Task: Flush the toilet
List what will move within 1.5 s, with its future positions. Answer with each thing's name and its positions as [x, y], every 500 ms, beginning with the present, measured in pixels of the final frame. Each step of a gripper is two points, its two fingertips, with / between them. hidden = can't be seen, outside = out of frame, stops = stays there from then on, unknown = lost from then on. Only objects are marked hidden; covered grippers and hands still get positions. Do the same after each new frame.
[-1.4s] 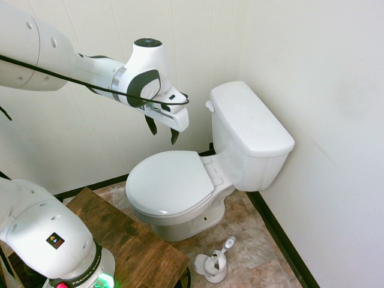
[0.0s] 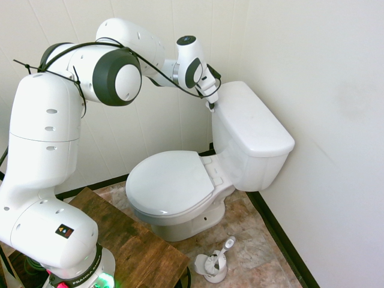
robot gripper: [202, 99]/[212, 110] [206, 102]/[210, 106] [208, 104]/[210, 106] [209, 106]/[211, 107]

